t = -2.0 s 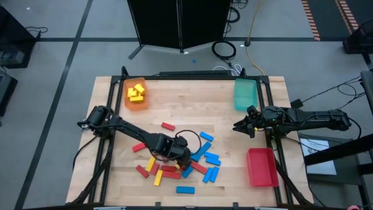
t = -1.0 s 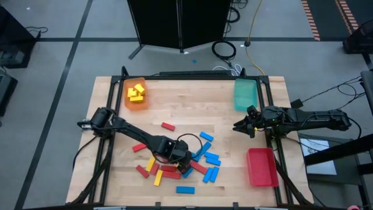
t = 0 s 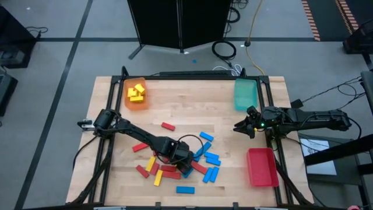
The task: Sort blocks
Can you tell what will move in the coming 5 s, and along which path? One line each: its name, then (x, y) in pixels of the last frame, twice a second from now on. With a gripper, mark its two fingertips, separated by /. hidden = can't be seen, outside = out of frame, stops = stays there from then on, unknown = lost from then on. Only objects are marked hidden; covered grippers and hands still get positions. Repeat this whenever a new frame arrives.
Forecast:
robot's left gripper: (178, 163)/(181, 165) (175, 155)/(178, 157) (156, 119)/(160, 121) (130, 82)/(134, 83) (132, 79)/(135, 79) (131, 90)/(135, 89) (126, 87)/(129, 86) (126, 91)/(131, 90) (127, 92)/(135, 91) (135, 94)/(144, 94) (150, 112)/(158, 116)

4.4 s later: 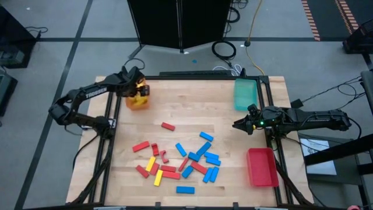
red block: (154, 169) (154, 169) (154, 169) (154, 169) (154, 169) (157, 160) hidden (159, 156) stops
robot's left gripper: (133, 94)/(143, 94) (145, 104)/(154, 107) (155, 140)/(161, 147) (149, 158)/(158, 162) (146, 162)/(156, 165) (148, 153)/(158, 156) (151, 152)/(161, 155) (142, 160)/(153, 160) (146, 166)/(157, 165) (143, 164)/(154, 163) (144, 166)/(155, 165)

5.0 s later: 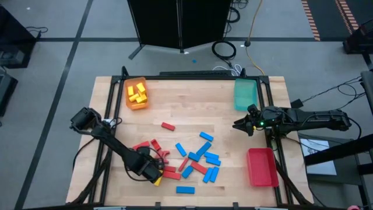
yellow block: hidden hidden hidden hidden (139, 112) (137, 95) (136, 96) (135, 98) (133, 101) stops
robot's left gripper: (144, 166)/(155, 165) (147, 166)/(153, 166) (150, 165)/(153, 165) (150, 149)/(153, 149) (130, 106)/(133, 106) (127, 89)/(131, 88) (132, 90)/(135, 89) (132, 96)/(137, 95) (142, 96)/(150, 96) (160, 127)/(166, 131) (166, 166)/(172, 170)

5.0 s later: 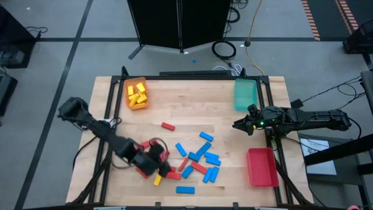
yellow block: (158, 178) hidden hidden (159, 177) (158, 171) (150, 138) (141, 98) (140, 94) (140, 95) hidden hidden
robot's left gripper: (166, 166)/(172, 170) (154, 172)/(162, 175) (153, 179)/(162, 181) (154, 180)/(161, 182) (156, 179)/(159, 180) (146, 138)/(149, 138) (133, 96)/(136, 96) (132, 89)/(134, 90) (131, 94)/(135, 93) (134, 91)/(141, 91) (153, 103)/(159, 103)

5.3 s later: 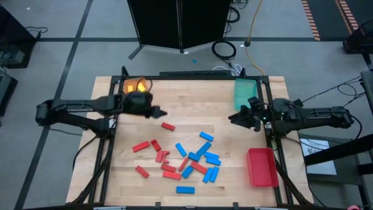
blue block: (206, 136) (206, 136) (206, 136) (206, 136) (206, 136) (206, 136) hidden hidden hidden (240, 89) (243, 97)
robot's left gripper: (163, 113)/(168, 113) (155, 138)/(161, 141) (153, 140)/(159, 143) (138, 114)/(144, 116) (145, 122)/(149, 124) (142, 136)/(145, 138) (134, 143)/(138, 144) (135, 139)/(139, 141) (135, 138)/(139, 140) (137, 134)/(141, 137) (138, 130)/(142, 132)
robot's right gripper: (229, 122)/(227, 119) (217, 135)/(218, 128) (210, 142)/(212, 133) (206, 140)/(210, 131) (203, 138)/(207, 129) (205, 140)/(208, 131) (209, 134)/(211, 132) (204, 124)/(205, 121) (221, 93)/(223, 91) (241, 89)/(243, 88) (243, 97)/(245, 96)

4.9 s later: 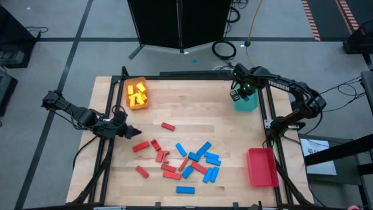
blue block: (194, 157) (194, 157) (194, 157) (194, 157) (194, 157) hidden hidden hidden hidden hidden (244, 99)
blue block: (203, 149) (203, 149) (203, 149) (203, 149) hidden hidden hidden hidden (208, 142) stops
robot's right gripper: (242, 96)/(244, 95) (240, 98)/(247, 95) (209, 108)/(211, 104) (193, 140)/(195, 132) (192, 158)/(194, 149) (192, 159)/(196, 147) (196, 154)/(198, 149) (192, 146)/(194, 143) (206, 111)/(208, 108) (237, 93)/(240, 90) (243, 98)/(246, 96)

